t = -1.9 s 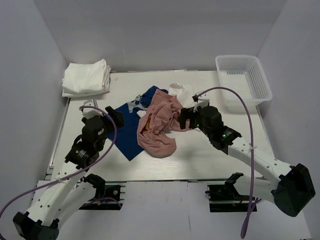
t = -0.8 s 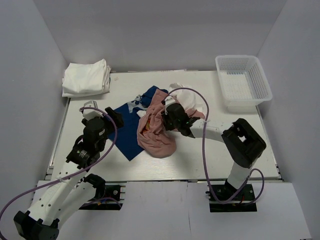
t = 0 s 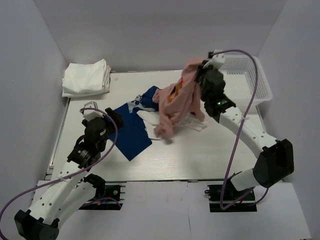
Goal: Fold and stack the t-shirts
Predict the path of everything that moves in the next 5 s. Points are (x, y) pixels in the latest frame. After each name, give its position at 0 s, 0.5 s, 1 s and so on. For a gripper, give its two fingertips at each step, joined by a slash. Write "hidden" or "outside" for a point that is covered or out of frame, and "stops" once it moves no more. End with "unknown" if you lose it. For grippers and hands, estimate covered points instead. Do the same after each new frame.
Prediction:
pink t-shirt: (181, 97) (249, 47) (249, 67) (240, 79) stops
crumpled white t-shirt: (175, 111) (175, 111) (175, 111) (175, 111) (175, 111) (179, 105) (210, 60) (226, 70) (241, 80) stops
blue t-shirt with cartoon print: (137, 121) (137, 121) (137, 121) (137, 121) (137, 121) (139, 120) (144, 118) stops
robot's left gripper: (104, 121)/(120, 114) (103, 122)/(118, 115) (103, 124)/(118, 117) (103, 124)/(119, 117) (101, 121)/(116, 113) (101, 122)/(115, 114) (103, 124)/(118, 116) (106, 124)/(122, 117) (121, 136)/(136, 131) (132, 155)/(146, 152) (135, 147)/(135, 147)
robot's right gripper: (201, 65)/(201, 65) outside (263, 30)/(265, 31) (217, 63)/(231, 64) (177, 98)/(189, 95) (184, 99)/(185, 99) (229, 27)/(230, 27) (271, 25)/(272, 26) (235, 61)/(251, 64) (180, 80)/(194, 74) (173, 104)/(182, 96)

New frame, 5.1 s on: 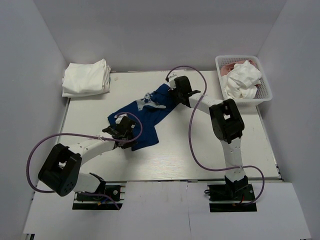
blue t-shirt with cartoon print: (143, 117) (150, 108) (159, 105) (195, 109) (249, 109) (181, 122) (173, 122) (173, 123) (173, 124) (173, 117) (176, 107)
robot's left gripper: (133, 145)/(133, 145) (117, 122)/(117, 122) (84, 97)/(84, 97) (14, 79)/(14, 79) (74, 64)/(74, 64) (99, 98)/(116, 90) (125, 108)/(141, 106) (154, 94)/(168, 95) (157, 111)/(157, 111) (154, 101)/(154, 101) (136, 84)/(136, 84)
robot's right gripper: (176, 98)/(180, 95) (187, 84)/(187, 84) (229, 57)/(229, 57) (283, 52)/(283, 52) (222, 51)/(222, 51) (166, 83)/(178, 75) (188, 117)/(202, 117) (207, 125)/(222, 131) (208, 121)/(221, 127) (206, 122)/(206, 122) (228, 88)/(228, 88)

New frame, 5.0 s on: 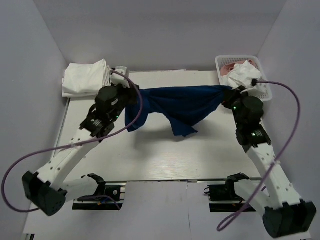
blue t-shirt with cartoon print: (176, 106) (177, 121) (176, 126) (175, 125) (175, 125) (175, 125) (175, 125) (175, 124) (175, 123) stops
robot's left gripper: (138, 85)/(138, 85) (123, 81)/(123, 81) (130, 101)/(130, 101) (129, 100)/(129, 100) (114, 99)/(129, 94) (129, 115)/(142, 114) (124, 114)/(136, 112) (129, 108)/(142, 106) (133, 105)/(143, 104) (136, 105)/(136, 105) (129, 98)/(129, 98)
robot's right gripper: (225, 90)/(225, 90) (242, 80)/(242, 80) (220, 94)/(220, 94) (215, 92)/(215, 92) (199, 97)/(214, 99) (175, 146)/(188, 141) (172, 161)/(180, 155) (179, 156)/(179, 156) (181, 151)/(181, 151) (184, 149)/(184, 149) (193, 135)/(193, 135)

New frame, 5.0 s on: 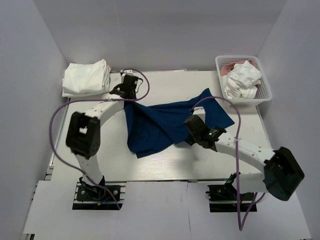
blue t-shirt with cartoon print: (173, 122) (158, 113) (197, 111) (181, 140) (163, 139) (164, 130) (164, 127) (165, 123) (168, 113) (169, 110) (169, 110)
robot's left gripper: (129, 98)/(129, 98) (119, 83)/(119, 83) (86, 87)/(86, 87) (71, 87)/(71, 87) (119, 88)/(119, 88) (112, 90)/(126, 84) (121, 97)/(135, 93) (122, 103)/(135, 99) (127, 92)/(140, 88) (103, 110)/(116, 101) (100, 138)/(109, 128)
robot's right gripper: (193, 135)/(193, 135) (226, 88)/(226, 88) (307, 54)/(307, 54) (317, 48)/(317, 48) (199, 64)/(199, 64) (187, 85)/(201, 81) (183, 97)/(197, 96) (187, 103)/(201, 103) (190, 90)/(203, 90) (190, 93)/(205, 92) (194, 115)/(209, 117)

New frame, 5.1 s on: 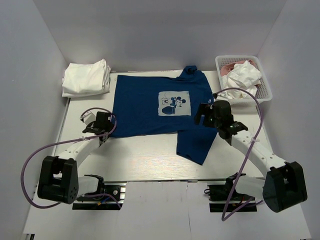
blue t-shirt with cartoon print: (169, 110) (169, 110) (169, 110) (169, 110) (166, 105) (166, 99) (166, 96) (166, 96) (166, 96) (166, 121) (165, 125)
robot's left gripper: (101, 139)/(111, 129) (111, 134)/(111, 134) (111, 132)/(111, 132) (110, 132)/(110, 132) (112, 118)/(112, 118) (111, 103)/(111, 103) (109, 99)/(118, 89) (115, 99)/(125, 90) (120, 105)/(130, 97) (116, 126)/(127, 117) (108, 128)/(120, 118)
robot's right gripper: (195, 117)/(209, 119) (197, 142)/(213, 143) (191, 160)/(206, 156) (197, 157)/(197, 157) (196, 128)/(196, 128) (199, 98)/(199, 98) (196, 84)/(206, 84) (194, 97)/(207, 98) (189, 108)/(201, 109) (195, 139)/(208, 142) (196, 128)/(211, 129)

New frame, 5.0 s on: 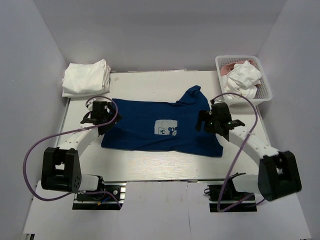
robot's left gripper: (108, 128)/(120, 118) (109, 134)/(121, 124) (109, 133)/(121, 124) (109, 133)/(121, 124) (108, 133)/(120, 123) (108, 133)/(119, 123) (102, 137)/(111, 124) (102, 118)/(114, 107) (105, 103)/(115, 96) (110, 102)/(114, 99) (111, 102)/(111, 102)
robot's right gripper: (196, 127)/(211, 129) (199, 125)/(205, 125) (202, 123)/(202, 123) (204, 112)/(204, 112) (199, 117)/(214, 116) (190, 129)/(204, 130) (195, 131)/(207, 135) (196, 115)/(209, 117) (194, 85)/(207, 89) (192, 87)/(205, 91) (188, 91)/(196, 93)

